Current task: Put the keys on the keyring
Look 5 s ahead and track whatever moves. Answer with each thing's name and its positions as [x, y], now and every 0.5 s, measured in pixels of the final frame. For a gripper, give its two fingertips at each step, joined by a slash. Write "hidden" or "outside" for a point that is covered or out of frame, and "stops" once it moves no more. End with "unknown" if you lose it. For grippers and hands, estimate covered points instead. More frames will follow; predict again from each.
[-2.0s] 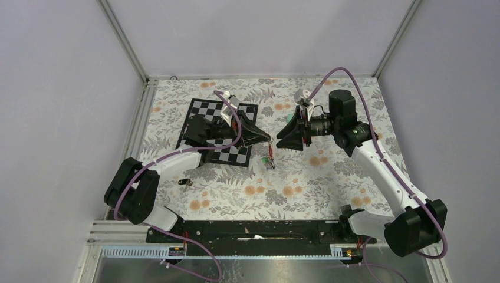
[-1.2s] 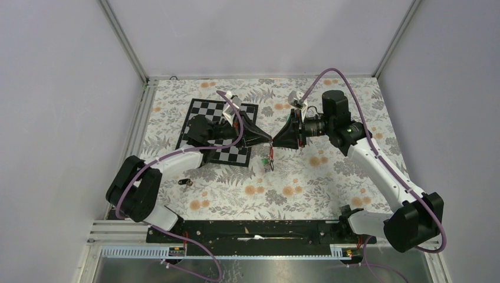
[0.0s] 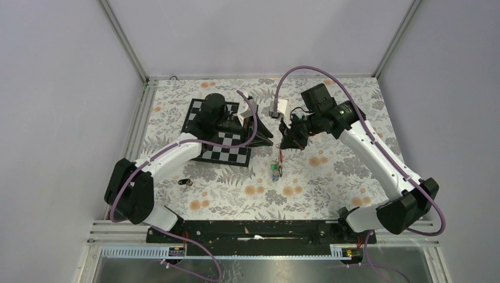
robot's left gripper: [274, 137]/[273, 143] [279, 144]/[278, 150] [280, 146]/[280, 146] [280, 145]/[280, 147] [280, 146]/[280, 149] [280, 147]/[280, 147] [276, 149]/[276, 149] stops

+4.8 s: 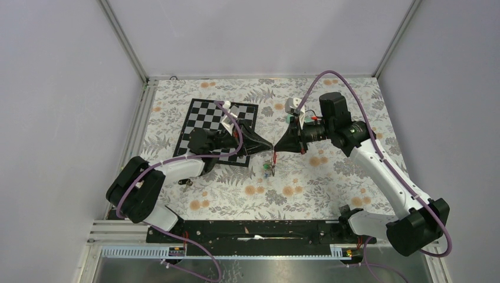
robot's left gripper: [273, 146]/[273, 146] [280, 136]/[279, 145] [280, 144]/[279, 149] [281, 146]/[280, 150] [281, 145]/[281, 149] [281, 146]/[281, 150] [281, 148]/[281, 150] [279, 151]/[279, 151] stops

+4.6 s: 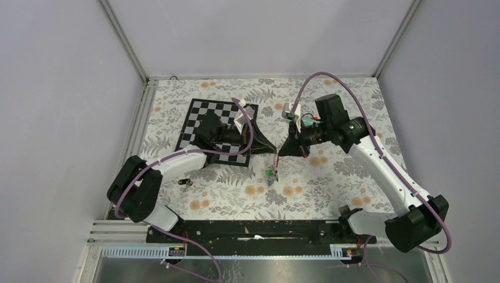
key with red tag: [277, 160] [277, 162] [277, 160] [276, 160] [276, 159] [275, 160] [271, 160] [267, 161] [271, 161] [274, 161] [275, 160]

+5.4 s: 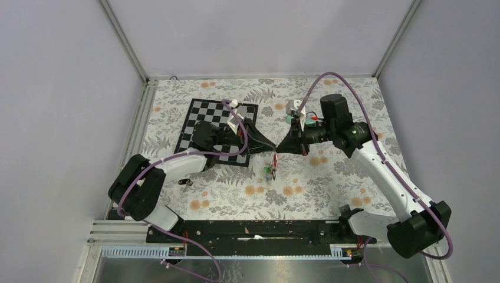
metal keyring with tagged keys: [272, 164] [282, 157] [281, 162] [280, 164] [281, 162] [278, 162] [275, 164] [272, 161] [270, 159] stops
key with red tag: [276, 158] [285, 153] [284, 155] [283, 157] [283, 157] [282, 156] [280, 156] [279, 154] [278, 151] stops
robot's left gripper: [276, 147]/[276, 148] [280, 130]/[278, 142] [283, 141]/[281, 148] [284, 143]/[283, 148] [284, 144]/[284, 147] [284, 146]/[284, 146] [278, 148]/[278, 148] [276, 142]/[276, 142] stops
robot's right gripper: [277, 149]/[277, 149] [286, 143]/[286, 143] [286, 146]/[286, 146] [285, 148]/[285, 148] [285, 147]/[285, 147] [285, 148]/[285, 148] [285, 149]/[287, 143] [280, 152]/[282, 141] [278, 151]/[278, 151] stops

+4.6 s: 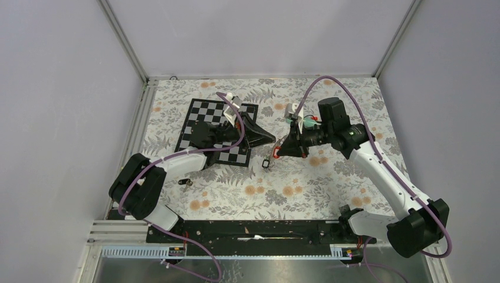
metal keyring with tagged keys: [270, 156] [269, 157] [267, 155] [268, 156] [271, 159] [276, 158] [276, 161] [275, 161] [280, 156] [282, 162] [282, 160]
key with red tag: [276, 152] [275, 152] [272, 152] [273, 151] [276, 151] [280, 152] [281, 154] [279, 155] [285, 152] stops
robot's left gripper: [276, 138]/[276, 138] [276, 139]/[276, 139] [277, 140]/[277, 140] [277, 139]/[277, 139] [277, 140]/[277, 140] [277, 141]/[277, 141] [277, 141]/[277, 141] [277, 142]/[277, 142] [283, 135]/[283, 139] [286, 141]/[286, 143] [286, 143]/[286, 144]
robot's right gripper: [277, 153]/[277, 153] [275, 153]/[275, 153] [273, 153]/[273, 153] [272, 152]/[272, 152] [276, 153]/[277, 147] [280, 149]/[280, 142] [279, 145]/[279, 141] [278, 143]/[278, 143] [284, 142]/[284, 142] [287, 144]/[287, 144] [287, 144]/[287, 144]

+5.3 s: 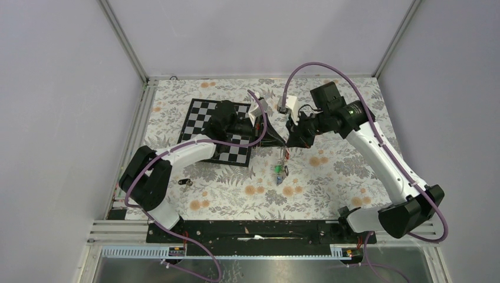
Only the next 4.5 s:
robot's left gripper: [286, 144]/[286, 144] [279, 141]/[279, 141] [279, 141]/[279, 141] [279, 142]/[279, 142] [279, 143]/[279, 143] [279, 143]/[279, 143] [279, 144]/[279, 144] [280, 145]/[280, 145] [283, 143]/[282, 150] [277, 134]/[275, 148]
robot's right gripper: [287, 145]/[287, 145] [285, 160]/[289, 145] [278, 158]/[281, 142] [277, 158]/[280, 143] [280, 158]/[281, 152] [281, 153]/[281, 153] [288, 149]/[288, 149] [292, 147]/[292, 147] [297, 148]/[297, 147] [292, 150]/[292, 150]

